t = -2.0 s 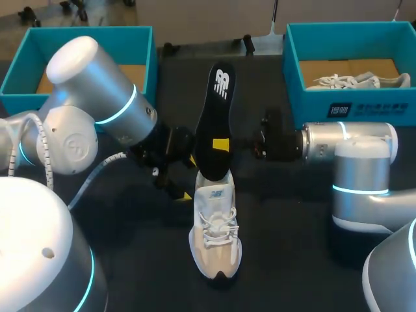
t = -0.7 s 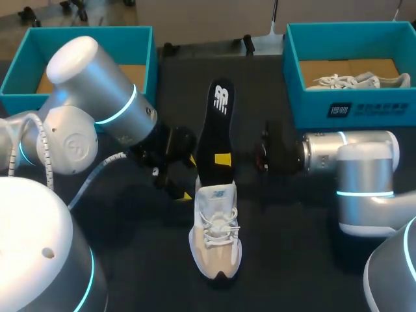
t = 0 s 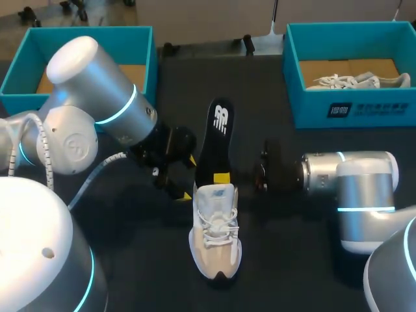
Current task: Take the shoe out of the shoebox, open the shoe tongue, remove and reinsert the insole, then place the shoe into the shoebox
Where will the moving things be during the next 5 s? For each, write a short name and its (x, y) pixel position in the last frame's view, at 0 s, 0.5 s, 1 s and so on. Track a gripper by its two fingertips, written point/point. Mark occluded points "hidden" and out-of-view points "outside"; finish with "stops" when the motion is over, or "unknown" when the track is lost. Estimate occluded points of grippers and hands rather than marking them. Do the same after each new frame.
black insole with white logo: (216, 161) (212, 163) (213, 162) (215, 163) (216, 170) (215, 181) (214, 180) (214, 184) (214, 190) (214, 194) (214, 198)
robot's right gripper: (214, 179)/(214, 179) (211, 183)/(211, 182) (209, 175)/(208, 172) (205, 165)/(205, 162) (208, 173)/(208, 172) (207, 184)/(207, 184) (206, 175)/(206, 171) (205, 168)/(205, 167) (207, 184)/(207, 184) (204, 178)/(205, 175) (206, 171)/(206, 171)

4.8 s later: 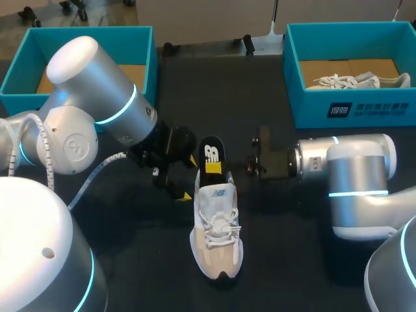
black insole with white logo: (214, 194) (213, 207) (214, 207) (214, 213) (214, 218) (214, 217) (215, 220) stops
robot's left gripper: (192, 169)/(188, 198) (192, 169)/(188, 198) (192, 169)/(188, 198) (192, 169)/(188, 198) (192, 169)/(188, 198) (192, 169)/(188, 198) (192, 169)/(188, 198) (192, 169)/(188, 198) (193, 166)/(188, 195) (188, 162)/(182, 192) (169, 154)/(160, 182)
robot's right gripper: (206, 169)/(207, 168) (205, 185)/(205, 185) (203, 183)/(205, 181) (205, 172)/(206, 172) (205, 187)/(205, 187) (204, 176)/(208, 174) (207, 179)/(208, 179) (206, 186)/(208, 185) (205, 176)/(212, 171) (216, 169)/(221, 163) (230, 151)/(237, 146)

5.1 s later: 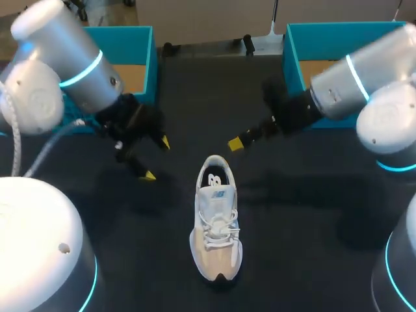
robot's left gripper: (164, 150)/(152, 177) (143, 129)/(124, 154) (129, 119)/(104, 142) (104, 105)/(79, 128) (95, 101)/(70, 124) stops
robot's right gripper: (231, 147)/(239, 143) (228, 133)/(231, 131) (228, 130)/(228, 130) (213, 147)/(213, 147) (207, 160)/(207, 160) (213, 175)/(213, 175) (211, 181)/(211, 181) (222, 182)/(222, 182) (219, 190)/(219, 190) (213, 192)/(213, 192) (218, 190)/(218, 190)

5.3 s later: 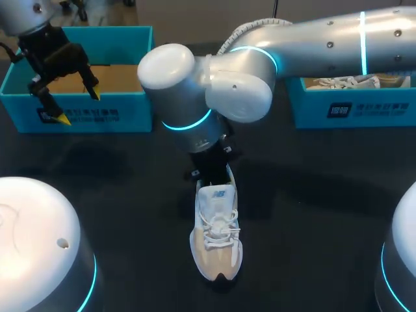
robot's right gripper: (225, 189)/(225, 189) (218, 194)/(218, 194) (214, 199)/(214, 199) (217, 193)/(217, 193) (211, 198)/(227, 195) (199, 200)/(234, 195) (193, 208)/(231, 204) (201, 212)/(231, 209) (213, 198)/(219, 198) (214, 194)/(221, 193) (210, 185)/(219, 182)

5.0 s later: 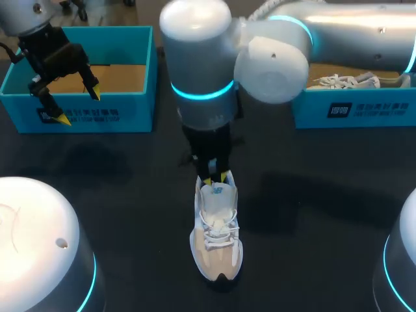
white and beige sneaker: (216, 222) (216, 222) (216, 222) (216, 222) (216, 222) (216, 222) (215, 221) (211, 215) (213, 200) (238, 160) (248, 146)
black insole with white logo: hidden (216, 224) (216, 224) (216, 224) (216, 224) (216, 224) (215, 223) (211, 217) (213, 203) (238, 163) (248, 149)
robot's right gripper: (210, 185)/(219, 182) (210, 169)/(228, 151) (212, 178)/(219, 147) (218, 176)/(216, 146) (217, 174)/(220, 147) (215, 179)/(220, 152) (215, 178)/(220, 155) (215, 175)/(217, 166) (221, 159)/(222, 156) (245, 113)/(246, 109) (255, 106)/(256, 102)

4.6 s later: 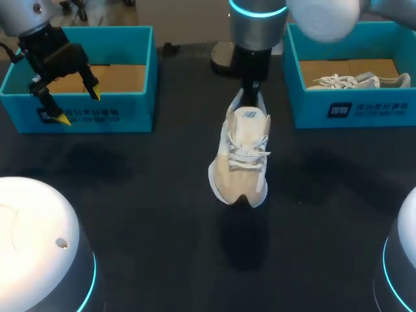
white and beige sneaker: (243, 151) (250, 144) (285, 110) (316, 80) (333, 67) (364, 50) (364, 44) (363, 38) (361, 32) (355, 25) (358, 21)
black insole with white logo: (243, 155) (250, 148) hidden hidden hidden hidden hidden hidden hidden hidden hidden
robot's left gripper: (95, 101)/(70, 124) (93, 101)/(69, 124) (59, 90)/(50, 112) (35, 90)/(44, 109) (17, 91)/(42, 102) outside/(29, 89) stops
robot's right gripper: (250, 108)/(250, 105) (262, 98)/(264, 94) (312, 57)/(313, 53) (326, 45)/(327, 42) (348, 24)/(349, 21) (372, 8)/(372, 4) outside outside (389, 12)/(391, 10) (398, 10)/(402, 9) (404, 5)/(408, 4)

